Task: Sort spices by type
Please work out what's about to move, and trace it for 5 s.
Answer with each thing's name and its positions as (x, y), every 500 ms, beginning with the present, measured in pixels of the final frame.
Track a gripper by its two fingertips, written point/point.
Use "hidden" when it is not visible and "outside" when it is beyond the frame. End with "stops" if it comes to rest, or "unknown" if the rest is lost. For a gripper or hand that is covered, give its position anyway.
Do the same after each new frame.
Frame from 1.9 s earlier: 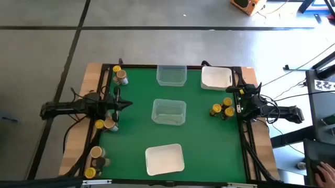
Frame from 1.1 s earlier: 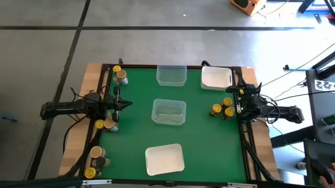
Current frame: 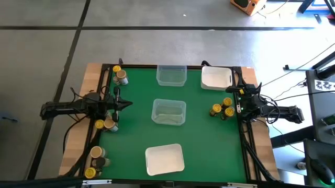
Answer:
robot's left gripper: (132, 103)/(132, 103) (132, 103)/(132, 103) (132, 103)/(132, 104) (132, 103)/(132, 103) (130, 100)/(130, 100) (129, 98)/(129, 98) (129, 96)/(129, 96) stops
robot's right gripper: (240, 77)/(240, 77) (240, 77)/(240, 77) (240, 77)/(240, 77) (239, 77)/(240, 77) (213, 93)/(214, 92) (211, 97)/(211, 96) (212, 102)/(212, 102) (214, 106)/(218, 101) (212, 109)/(219, 99) (213, 110)/(219, 101) (213, 112)/(220, 103)

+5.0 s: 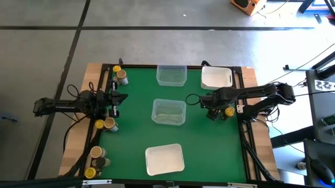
robot's right gripper: (213, 112)/(220, 103) (215, 111)/(218, 105) (211, 97)/(214, 90) (214, 75)/(219, 69) (210, 74)/(214, 68) (207, 77)/(212, 70) (217, 81)/(225, 73) (223, 89)/(233, 82) (225, 101)/(234, 95) (223, 105)/(231, 99) (221, 108)/(230, 103)

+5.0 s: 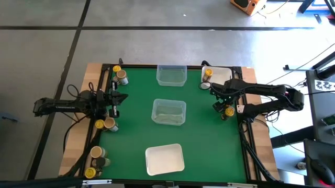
yellow-lidded spice jar: (226, 104) (226, 104) hidden hidden hidden hidden hidden (219, 78) stops
robot's left gripper: (128, 95)/(128, 95) (128, 95)/(128, 95) (127, 95)/(127, 95) (127, 95)/(127, 95) (127, 95)/(127, 95) (127, 95)/(127, 95) (127, 92)/(127, 92) (130, 83)/(133, 89) (126, 70)/(134, 75) (125, 71)/(134, 73) (119, 71)/(127, 73)
robot's right gripper: (221, 108)/(230, 103) (222, 104)/(228, 100) (220, 89)/(226, 84) (220, 78)/(226, 74) (218, 78)/(224, 74) (216, 78)/(222, 74) (219, 76)/(227, 69) (209, 65)/(217, 58) (191, 56)/(198, 46) (187, 62)/(193, 54) (186, 63)/(192, 55)

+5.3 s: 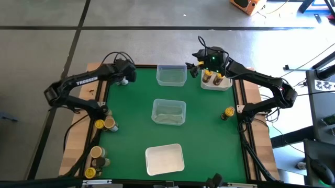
spice jar with wooden lid: (122, 77) (122, 77) (122, 77) (122, 77) (122, 77) (123, 77) (124, 77) (126, 77) (129, 76) (138, 73) (151, 68)
robot's left gripper: (118, 72)/(126, 73) (117, 72)/(126, 73) (118, 73)/(126, 73) (118, 71)/(127, 72) (118, 72)/(128, 73) (117, 73)/(129, 75) (119, 73)/(131, 74) (121, 76)/(132, 78) (126, 76)/(134, 79) (137, 69)/(145, 73) (152, 63)/(160, 67)

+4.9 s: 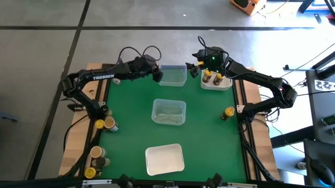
spice jar with wooden lid: (151, 68) hidden hidden hidden hidden hidden hidden (161, 71) stops
robot's left gripper: (152, 64)/(159, 69) (158, 62)/(165, 66) (160, 67)/(166, 72) (159, 68)/(166, 73) (159, 68)/(166, 73) (156, 65)/(166, 72) (144, 64)/(154, 72) (138, 82)/(147, 92) (133, 99)/(141, 111) (125, 109)/(130, 122) (115, 117)/(118, 131)

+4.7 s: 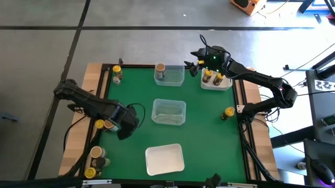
spice jar with wooden lid: (111, 125) hidden hidden hidden hidden hidden (148, 95) (155, 86) hidden hidden hidden
robot's left gripper: (119, 116)/(124, 130) (112, 118)/(114, 132) (108, 116)/(109, 130) (109, 120)/(111, 132) (114, 120)/(117, 129) (126, 111)/(130, 120) (138, 93)/(143, 101) (149, 84)/(154, 92) (157, 72)/(162, 80) (155, 69)/(160, 77) (155, 70)/(159, 78)

